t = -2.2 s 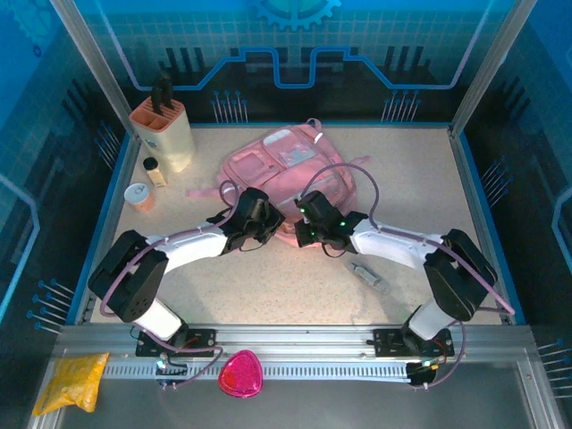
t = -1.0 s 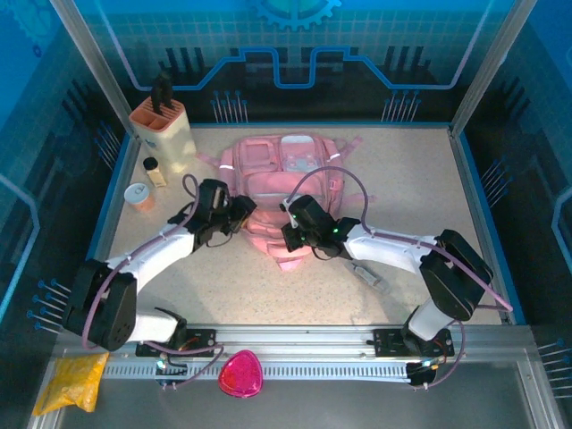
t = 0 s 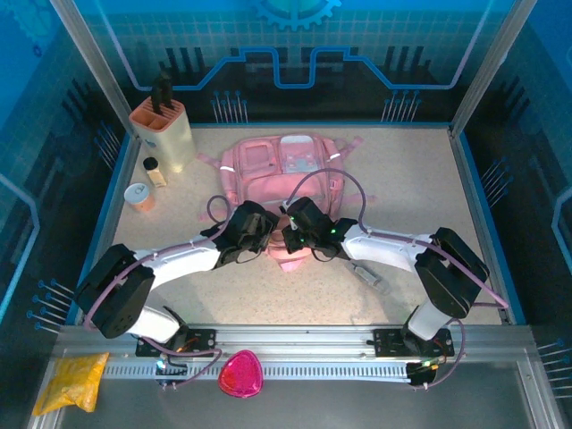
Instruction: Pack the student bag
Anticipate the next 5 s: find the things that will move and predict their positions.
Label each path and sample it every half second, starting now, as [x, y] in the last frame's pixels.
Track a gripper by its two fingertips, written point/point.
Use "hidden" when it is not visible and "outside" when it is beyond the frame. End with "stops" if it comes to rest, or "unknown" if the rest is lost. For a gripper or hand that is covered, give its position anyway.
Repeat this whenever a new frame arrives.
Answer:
robot's left gripper: [269, 234]/[276, 221] [271, 230]/[271, 230] [256, 221]/[256, 221] [233, 211]/[233, 210] [228, 218]/[235, 206] [257, 237]/[262, 228] [259, 229]/[259, 229] [247, 223]/[247, 223] [245, 222]/[245, 222] [245, 226]/[253, 218] [255, 223]/[271, 215]
robot's right gripper: [287, 233]/[287, 233] [289, 233]/[289, 233] [304, 227]/[304, 227] [306, 225]/[306, 225] [288, 238]/[288, 238] [287, 237]/[287, 237] [292, 237]/[292, 237] [309, 222]/[309, 222] [318, 219]/[318, 219] [302, 213]/[317, 210] [290, 206]/[303, 206]

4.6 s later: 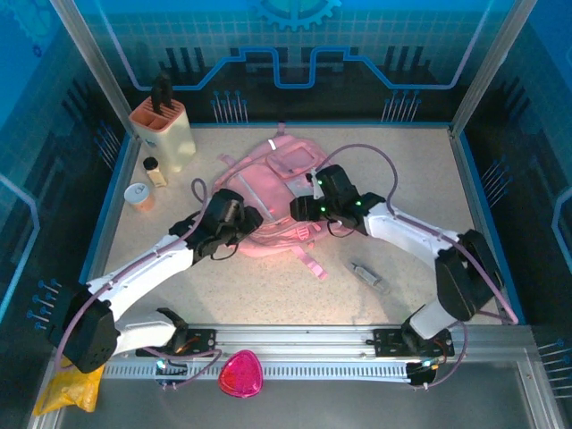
robot's left gripper: [247, 227]/[257, 218] [255, 224]/[273, 216] [254, 239]/[280, 226] [261, 235]/[289, 218] [261, 236]/[290, 221] [252, 233]/[275, 219] [257, 230]/[274, 222] [269, 226]/[278, 222] [269, 222]/[270, 222] [255, 221]/[256, 221] [293, 220]/[293, 220]
robot's right gripper: [294, 209]/[310, 207] [290, 205]/[299, 205] [291, 204]/[291, 204] [291, 204]/[291, 204] [289, 201]/[289, 201] [287, 200]/[287, 200] [286, 200]/[286, 200] [286, 200]/[286, 200] [288, 198]/[288, 198] [293, 194]/[293, 194] [302, 168]/[309, 171]

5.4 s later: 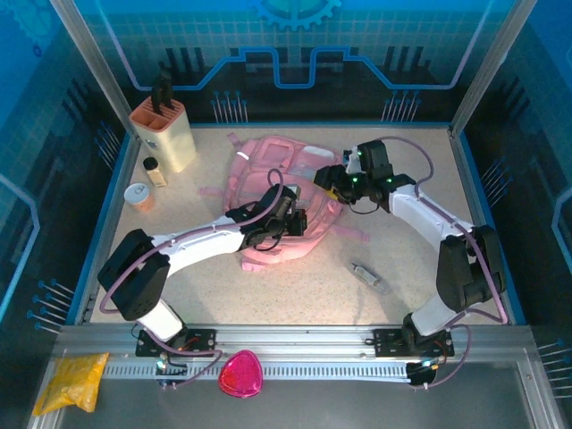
robot's left gripper: [304, 222]/[304, 222] [305, 222]/[305, 222] [268, 222]/[269, 222] [289, 229]/[289, 229] [301, 227]/[301, 227] [299, 227]/[300, 227] [277, 222]/[278, 222] [258, 219]/[265, 219] [272, 247]/[294, 247] [263, 252]/[293, 249] [261, 252]/[290, 248]
robot's right gripper: [314, 182]/[324, 191] [307, 201]/[309, 204] [315, 202]/[315, 202] [326, 180]/[329, 182] [322, 196]/[333, 203] [307, 210]/[313, 213] [318, 204]/[318, 204] [321, 210]/[328, 214] [344, 241]/[365, 247] [349, 278]/[376, 284] [327, 280]/[358, 284]

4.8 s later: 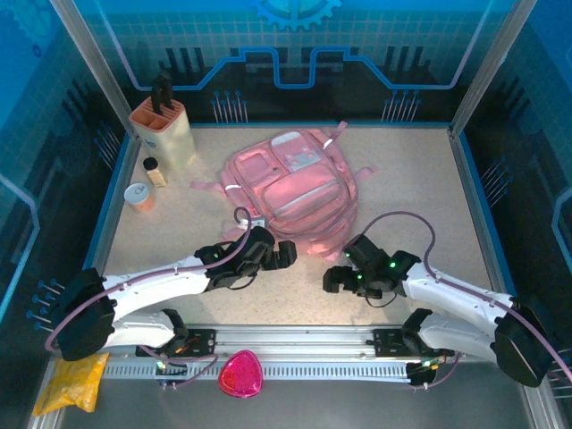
pink backpack: [291, 189] [291, 189] [291, 189] [291, 189] [291, 189] [291, 189] [291, 189] [291, 189] [292, 190] [296, 193] [307, 199]
small clear stationery pack: hidden hidden hidden hidden hidden [362, 254] [356, 247] [351, 239] [345, 223] [340, 208] [339, 206]
robot's left gripper: [261, 253]/[291, 250] [260, 250]/[290, 246] [255, 247]/[285, 243] [258, 247]/[288, 243] [261, 226]/[292, 228] [278, 199]/[305, 217] [290, 198]/[307, 217] [286, 193]/[302, 208] [294, 196]/[297, 199] [310, 204]/[311, 204] [326, 204]/[326, 204]
robot's right gripper: [329, 285]/[358, 289] [341, 282]/[374, 282] [344, 289]/[369, 287] [346, 289]/[363, 288] [350, 283]/[364, 283] [352, 264]/[366, 265] [348, 259]/[361, 259] [345, 255]/[358, 255] [337, 248]/[350, 249] [333, 216]/[345, 219] [331, 210]/[348, 215]

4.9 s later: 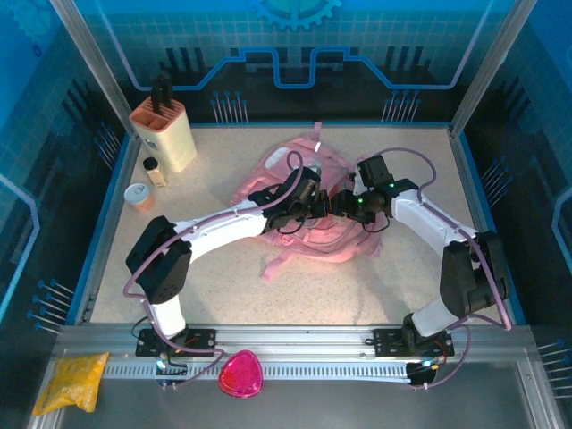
pink backpack: [307, 199] [307, 199] [307, 199] [307, 199] [307, 199] [307, 198] [307, 197] [304, 197] [300, 197] [296, 199] [293, 200]
robot's left gripper: [326, 204]/[327, 204] [326, 204]/[327, 204] [326, 203]/[327, 203] [304, 216]/[318, 211] [292, 226]/[299, 220] [295, 223]/[299, 220] [294, 220]/[296, 218] [293, 218]/[293, 218] [279, 214]/[280, 213] [251, 201]/[261, 195] [264, 231]/[272, 224]
robot's right gripper: [331, 211]/[346, 215] [338, 204]/[346, 208] [327, 204]/[332, 206] [345, 210]/[356, 212] [318, 243]/[335, 242] [307, 242]/[319, 241] [306, 240]/[310, 240] [315, 240]/[315, 240] [333, 232]/[333, 232] [292, 245]/[292, 245] [292, 245]/[292, 245]

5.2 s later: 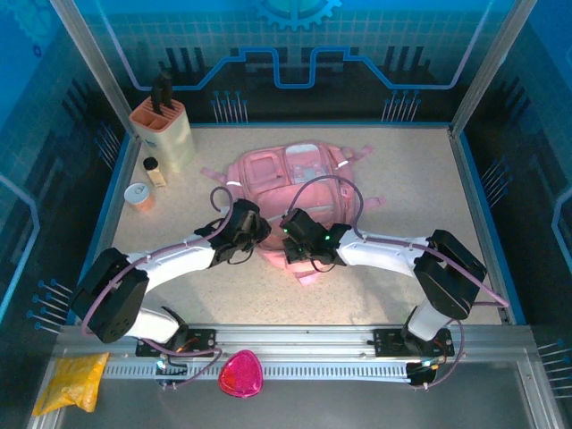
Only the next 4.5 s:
pink backpack: [293, 200] [285, 200] [285, 200] [283, 199] [279, 199] stops
robot's left gripper: [263, 229]/[265, 227] [243, 216]/[243, 215] [240, 222]/[250, 211] [264, 233]/[271, 225] [238, 221]/[238, 221] stops
robot's right gripper: [293, 245]/[293, 245] [319, 232]/[319, 232] [307, 237]/[307, 237] [310, 236]/[310, 236] [327, 216]/[327, 216] [319, 211]/[324, 210] [294, 237]/[308, 228] [285, 237]/[304, 220] [288, 233]/[309, 215] [297, 222]/[321, 206]

